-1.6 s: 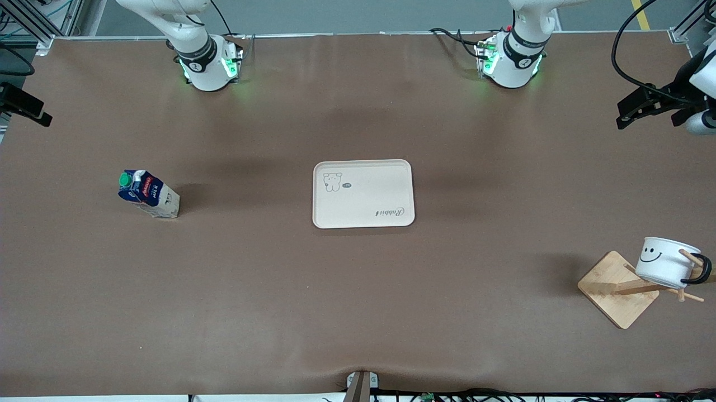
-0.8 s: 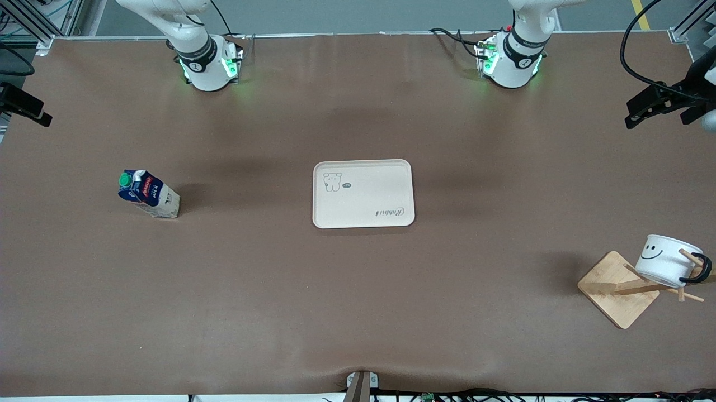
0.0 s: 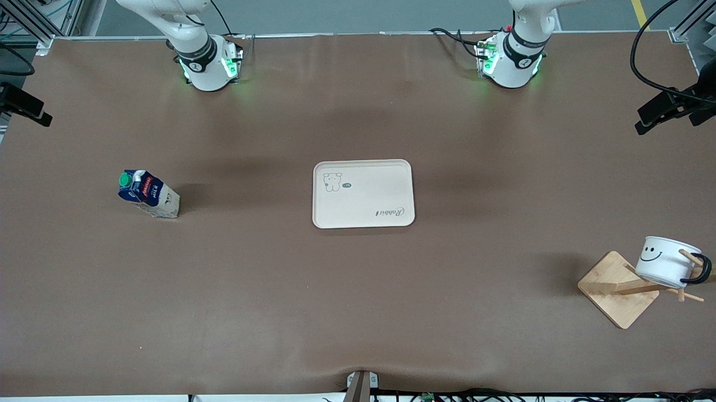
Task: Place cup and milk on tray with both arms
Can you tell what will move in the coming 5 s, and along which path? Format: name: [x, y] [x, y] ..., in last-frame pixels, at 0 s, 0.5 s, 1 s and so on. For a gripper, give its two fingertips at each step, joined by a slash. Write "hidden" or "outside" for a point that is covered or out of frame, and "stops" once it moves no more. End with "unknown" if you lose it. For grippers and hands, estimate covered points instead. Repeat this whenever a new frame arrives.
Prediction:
robot's left gripper: [640, 131]/[690, 122] [641, 136]/[691, 127] [651, 154]/[697, 143] [660, 174]/[698, 160] [654, 196]/[688, 182] [659, 221]/[689, 207] [662, 238]/[690, 225] [663, 249]/[684, 240] [665, 254]/[672, 251] [664, 254]/[666, 253] [654, 248]/[657, 248]
robot's right gripper: [1, 116]/[48, 122] [1, 116]/[48, 122] [1, 116]/[48, 122] [1, 116]/[49, 123] [3, 118]/[50, 124] [3, 118]/[50, 124] [3, 118]/[50, 125] [2, 125]/[49, 131] [2, 125]/[49, 131] [30, 148]/[73, 153] [43, 153]/[86, 157]

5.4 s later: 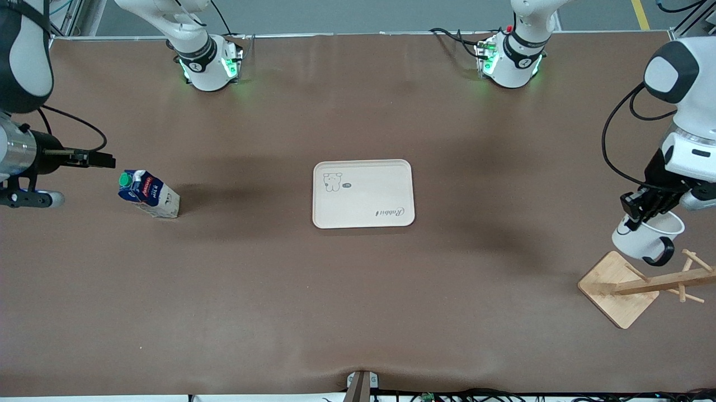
white smiley mug: [647, 238] [596, 222] [506, 209] [434, 194] [403, 187] [394, 185] stops
blue and white milk carton: [150, 194] [150, 194] [150, 194] [150, 194] [150, 194] [150, 194] [155, 192] [155, 192] [189, 196] [263, 190] [321, 186]
robot's left gripper: [632, 228]/[635, 227] [584, 212]/[587, 212] [495, 198]/[498, 198] [425, 188]/[427, 187] [384, 186]/[386, 185] [380, 187]/[382, 186] [372, 192]/[388, 184] [385, 207]/[414, 190] [470, 227]/[505, 211] [557, 207]/[603, 196] [609, 159]/[662, 151]
robot's right gripper: [72, 160]/[112, 163] [80, 165]/[119, 169] [96, 177]/[131, 181] [106, 182]/[139, 186] [110, 177]/[143, 181] [117, 184]/[148, 186] [134, 180]/[151, 181] [127, 180]/[145, 180] [164, 178]/[184, 178] [252, 171]/[272, 170] [308, 175]/[327, 174]

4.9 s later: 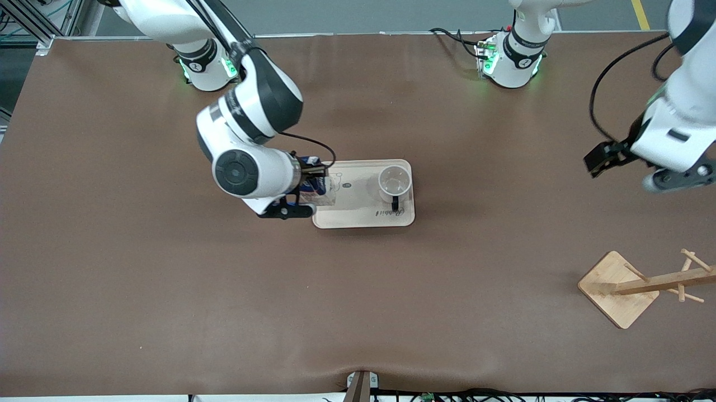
robot's left gripper: [593, 175]/[643, 164] [630, 137]/[682, 134] [621, 117]/[674, 114] [613, 121]/[663, 120] [616, 115]/[667, 113] [627, 115]/[676, 111] [617, 116]/[666, 111] [615, 117]/[663, 111] [617, 116]/[666, 110] [618, 115]/[666, 110] [622, 110]/[672, 104]
robot's right gripper: [298, 172]/[316, 171] [320, 178]/[338, 177] [321, 185]/[339, 184] [318, 178]/[339, 178] [314, 176]/[346, 176] [313, 177]/[346, 177] [303, 162]/[338, 161] [290, 157]/[328, 156] [193, 157]/[232, 165] [118, 145]/[161, 152] [73, 141]/[117, 143]

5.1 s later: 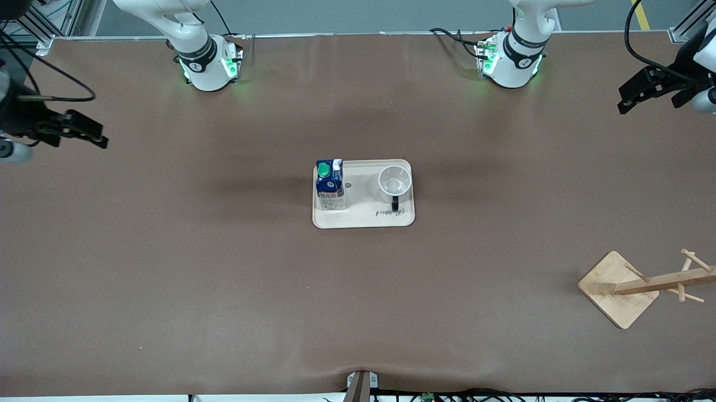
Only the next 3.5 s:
robot's left gripper: [622, 110]/[672, 104] [620, 116]/[671, 110] [621, 116]/[672, 110] [622, 117]/[673, 111] [624, 117]/[674, 111] [624, 117]/[675, 111] [637, 120]/[687, 112] [634, 119]/[684, 112]
robot's right gripper: [62, 142]/[106, 144] [47, 145]/[92, 145] [47, 137]/[92, 137] [49, 136]/[94, 135] [40, 134]/[86, 134] [33, 133]/[79, 133] stops

